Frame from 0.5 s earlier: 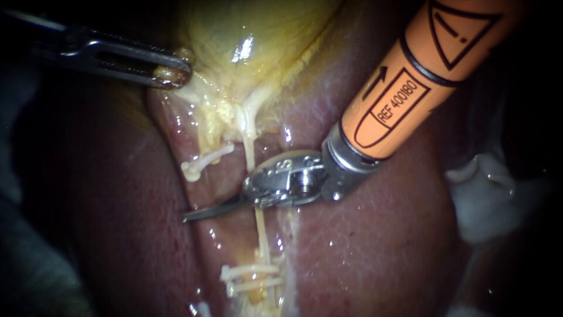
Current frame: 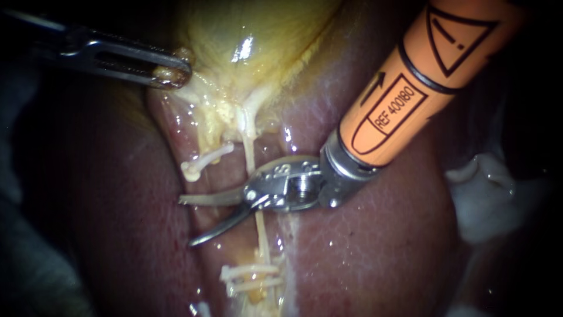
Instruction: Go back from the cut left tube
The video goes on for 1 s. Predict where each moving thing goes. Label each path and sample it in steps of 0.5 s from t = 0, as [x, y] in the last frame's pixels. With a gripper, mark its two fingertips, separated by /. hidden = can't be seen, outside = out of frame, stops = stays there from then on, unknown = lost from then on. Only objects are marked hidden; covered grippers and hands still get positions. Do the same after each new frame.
right gripper: [179, 200]/[189, 244] [262, 184]/[265, 237] [324, 158]/[324, 217]

